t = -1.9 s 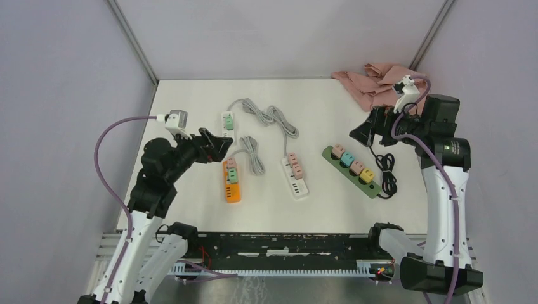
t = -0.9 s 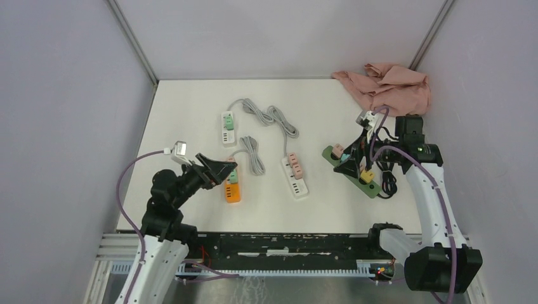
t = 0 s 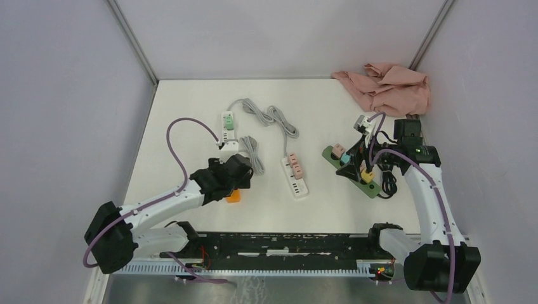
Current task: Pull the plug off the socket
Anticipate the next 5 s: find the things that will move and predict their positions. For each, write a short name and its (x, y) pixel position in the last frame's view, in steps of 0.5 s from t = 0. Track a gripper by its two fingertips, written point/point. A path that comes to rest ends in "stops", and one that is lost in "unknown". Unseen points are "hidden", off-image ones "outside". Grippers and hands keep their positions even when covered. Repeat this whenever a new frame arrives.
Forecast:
orange power strip: (231, 181) (233, 181) (239, 184) (261, 187) (279, 190) (277, 190) (277, 191) (277, 191) (277, 191) (286, 190) (303, 198)
green plug adapter: hidden hidden hidden hidden (281, 186) (279, 185) (278, 185) (278, 185) hidden (290, 181) (302, 190)
pink plug adapter: hidden hidden hidden hidden hidden hidden (272, 172) (272, 172) hidden (279, 174) (289, 186)
white power strip with pink plugs: (295, 176) (295, 176) (295, 176) (302, 174) (308, 172) stops
robot's left gripper: (222, 178)/(244, 177) (224, 187)/(242, 187) (233, 194)/(245, 193) (262, 203)/(277, 202) (277, 208)/(293, 213) (265, 188)/(279, 201) (248, 178)/(265, 190) (247, 185)/(258, 189) (251, 189)/(258, 190) (254, 188)/(263, 192) (258, 182)/(270, 192)
robot's right gripper: (336, 171)/(346, 153) (334, 173)/(344, 155) (334, 173)/(343, 156) (329, 177)/(337, 158) (325, 180)/(331, 162) (325, 188)/(327, 169) (319, 194)/(319, 173) (282, 197)/(289, 176) (274, 192)/(286, 179) (284, 183)/(288, 178) (305, 193)/(306, 187)

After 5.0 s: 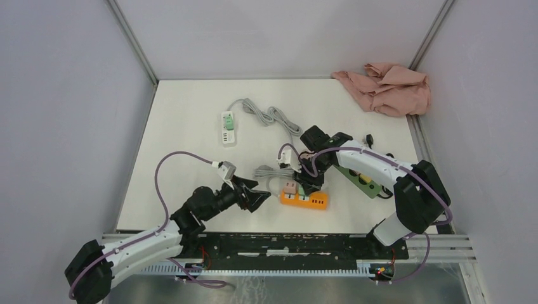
pink plug adapter: (290, 187) (292, 191) (293, 192) (293, 192) (293, 192) (293, 192) (293, 192) (293, 192) (293, 193) (292, 198) (292, 200)
robot's left gripper: (259, 183)/(270, 193) (264, 186)/(276, 200) (269, 178)/(279, 197) (280, 182)/(289, 201) (283, 185)/(292, 205) (287, 189)/(292, 204) (290, 186)/(294, 201) (294, 187)/(296, 197) (296, 191)/(297, 197) (293, 197)/(294, 203) (293, 198)/(294, 203)
robot's right gripper: (306, 193)/(306, 187) (309, 198)/(309, 186) (310, 201)/(307, 183) (315, 201)/(308, 178) (317, 203)/(309, 180) (309, 204)/(304, 187) (307, 199)/(304, 184) (306, 197)/(304, 188) (306, 196)/(304, 189) (304, 200)/(303, 194) (304, 200)/(302, 194)

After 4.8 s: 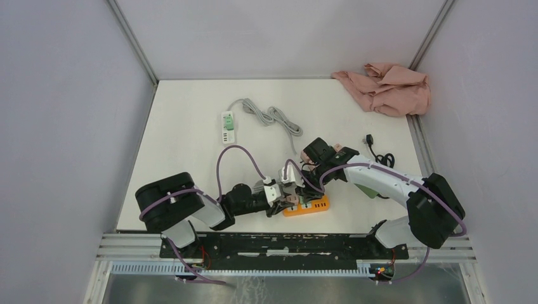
robot's left gripper: (293, 198)/(295, 204) (293, 198)/(295, 204) (293, 197)/(295, 203) (293, 198)/(295, 204) (294, 198)/(296, 204) (295, 198)/(296, 204) (295, 198)/(296, 204) (294, 196)/(296, 202) (294, 196)/(296, 202) (293, 196)/(295, 202) (289, 187)/(297, 204)
robot's right gripper: (303, 201)/(301, 195) (304, 203)/(302, 196) (307, 199)/(305, 193) (305, 201)/(303, 194) (305, 203)/(303, 196) (306, 203)/(304, 197) (309, 202)/(306, 196) (304, 203)/(302, 197) (306, 204)/(304, 197) (310, 199)/(308, 193) (311, 192)/(309, 186)

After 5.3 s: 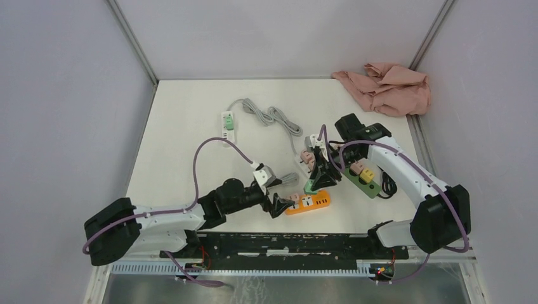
green plug adapter: (310, 186) (307, 181) (304, 176) (303, 173) (301, 171) (299, 169) (296, 169) (282, 170) (268, 170) (230, 160) (205, 160)
robot's left gripper: (283, 182)/(294, 201) (273, 175)/(289, 187) (272, 169)/(290, 176) (275, 171)/(294, 180) (277, 169)/(294, 180) (277, 162)/(292, 171) (289, 163)/(305, 172) (294, 167)/(303, 171) (272, 174)/(281, 177) (228, 161)/(235, 159) (202, 162)/(207, 156)
robot's right gripper: (311, 188)/(309, 182) (306, 180)/(306, 176) (303, 170)/(303, 167) (302, 168)/(302, 166) (299, 166)/(300, 165) (296, 164)/(298, 165) (296, 164)/(298, 165) (296, 164)/(298, 165) (297, 166)/(302, 166) (301, 168)/(305, 165) (302, 168)/(306, 165)

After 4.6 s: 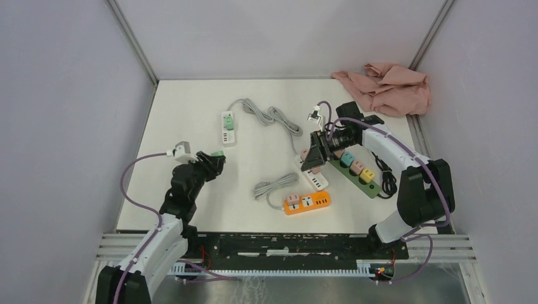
green plug adapter: (217, 156) (201, 162) hidden (195, 170) (195, 170) hidden (194, 169) stops
robot's left gripper: (217, 160)/(224, 157) (199, 165)/(202, 158) (192, 176)/(194, 167) (189, 179)/(192, 166) (190, 180)/(194, 162) (204, 167)/(209, 153) (234, 166)/(239, 162) (266, 183)/(272, 189) (271, 188)/(277, 201) (274, 196)/(281, 214) (274, 197)/(281, 215)
robot's right gripper: (301, 168)/(306, 165) (302, 168)/(306, 165) (302, 169)/(306, 165) (302, 168)/(306, 165) (302, 168)/(307, 165) (304, 169)/(307, 165) (307, 172)/(309, 164) (314, 185)/(311, 172) (323, 203)/(314, 183) (307, 209)/(300, 187) (294, 209)/(289, 195)

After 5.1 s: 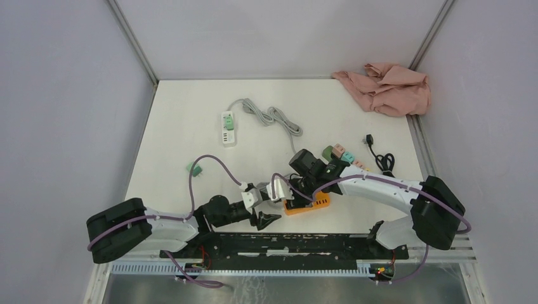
robot's left gripper: (275, 197)/(281, 215) (275, 195)/(282, 213) (275, 191)/(283, 212) (272, 183)/(283, 205) (276, 190)/(285, 212) (280, 192)/(288, 215) (288, 193)/(295, 215) (294, 196)/(299, 215) stops

